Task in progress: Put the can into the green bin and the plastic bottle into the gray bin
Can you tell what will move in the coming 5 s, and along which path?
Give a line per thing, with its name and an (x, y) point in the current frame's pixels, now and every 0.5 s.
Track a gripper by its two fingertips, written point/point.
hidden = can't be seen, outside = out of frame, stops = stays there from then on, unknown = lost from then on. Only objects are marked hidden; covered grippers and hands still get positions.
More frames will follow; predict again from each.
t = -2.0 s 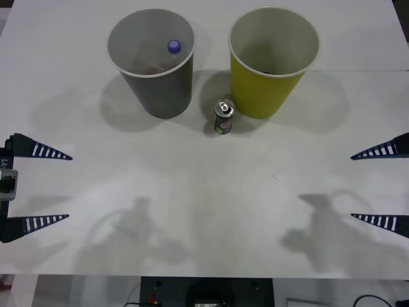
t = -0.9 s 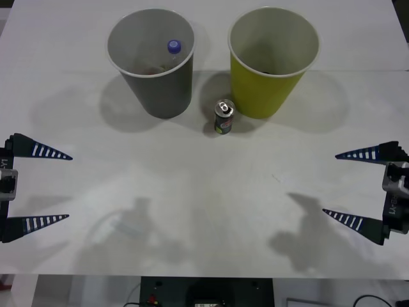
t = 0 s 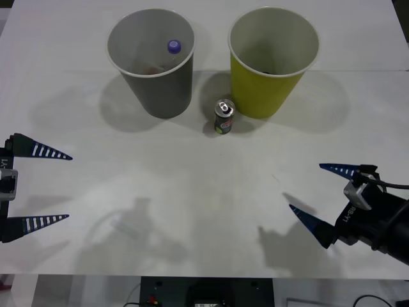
robot's right gripper: (293, 205)/(320, 167) (271, 191)/(307, 164) (253, 180)/(288, 160) (238, 172)/(273, 156) (222, 164)/(258, 152) (210, 152)/(246, 142) (203, 139)/(239, 130) (200, 130)/(236, 122) (200, 122)/(236, 117) (202, 117)/(238, 113) (206, 116)/(234, 113)

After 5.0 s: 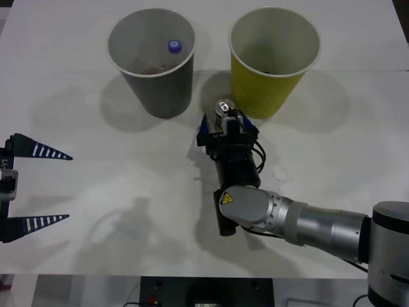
black soda can: (224, 117) (222, 118) (223, 116) (225, 126) (233, 137) (254, 142) (273, 142) (290, 135) (317, 124) (342, 96) (340, 63)
robot's right gripper: (206, 116)/(234, 113) (218, 116)/(221, 115) (219, 114)/(221, 114) (222, 122)/(224, 122) (231, 135)/(232, 134) (248, 142)/(249, 141) (273, 147)/(274, 145) (282, 136)/(284, 135) (312, 125)/(314, 124) (337, 95)/(338, 93) (336, 63)/(337, 62)

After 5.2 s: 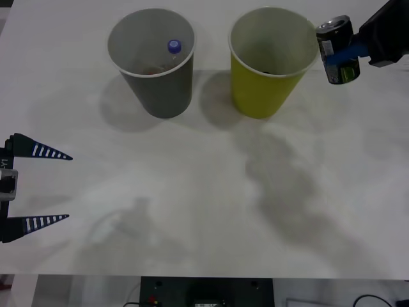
black soda can: (338, 50) (313, 56) (289, 62) (266, 68) (271, 68) stops
robot's right gripper: (331, 50)/(333, 48) (306, 26)/(307, 25) (284, 17)/(286, 15) (272, 27)/(293, 6) (283, 29)/outside (313, 51)/(342, 11) (335, 88)/(357, 46) (351, 129)/(361, 83) (362, 162)/(366, 113) (368, 187)/(369, 138) (364, 202)/(367, 153)

